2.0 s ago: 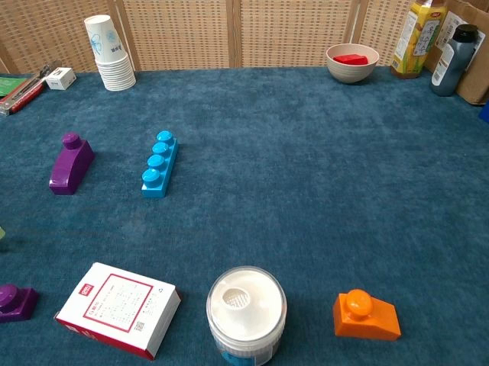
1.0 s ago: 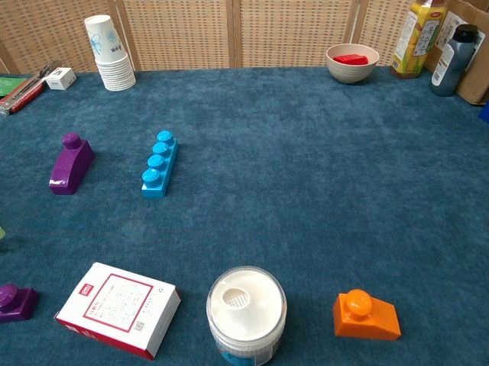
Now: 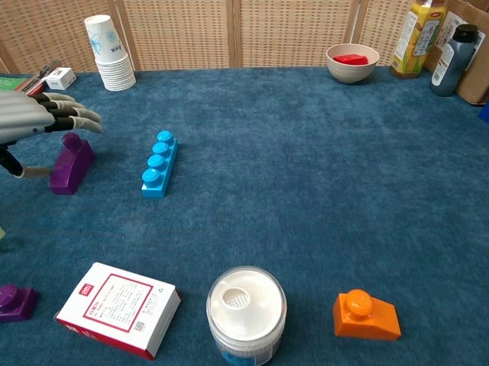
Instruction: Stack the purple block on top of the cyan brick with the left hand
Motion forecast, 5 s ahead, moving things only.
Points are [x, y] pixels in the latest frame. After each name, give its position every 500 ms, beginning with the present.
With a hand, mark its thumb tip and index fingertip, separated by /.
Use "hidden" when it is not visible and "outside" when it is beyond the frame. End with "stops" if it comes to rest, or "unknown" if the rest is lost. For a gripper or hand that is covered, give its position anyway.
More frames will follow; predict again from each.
purple sloped block: [72, 164] [86, 161] [93, 156] [91, 133] [102, 116] [127, 121] [143, 132] [151, 135] [157, 136] [157, 142] [154, 149]
left robot hand: [50, 172]/[101, 130] [74, 174]/[113, 144] [89, 170]/[107, 153] [86, 147]/[106, 132] [92, 130]/[115, 116] [116, 133]/[140, 122] [132, 143]/[156, 133] [140, 145]/[164, 136] [146, 147]/[170, 137] [145, 153]/[170, 144] [142, 160]/[166, 151]

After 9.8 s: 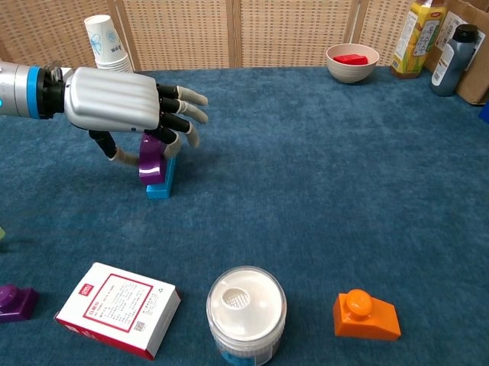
left robot hand: [141, 162]/[167, 156] [143, 162]/[167, 156] [142, 161]/[167, 155] [143, 161]/[167, 154] [144, 161]/[168, 154] [144, 161]/[169, 151] [147, 159]/[184, 144] [145, 141]/[196, 114] [150, 134]/[192, 97] [176, 134]/[208, 104] [195, 136]/[220, 111]

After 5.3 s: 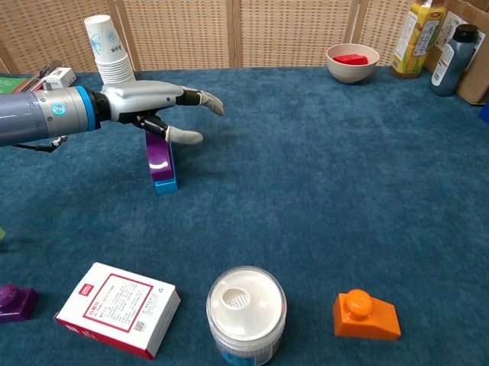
left robot hand: [202, 139]/[222, 114] [204, 150]/[223, 124] [204, 152]/[222, 123] [204, 152]/[222, 123] [208, 153]/[225, 124] [212, 156]/[229, 125] [212, 153]/[231, 120] [212, 124]/[232, 91] [188, 93]/[215, 56] [133, 79]/[165, 40] outside

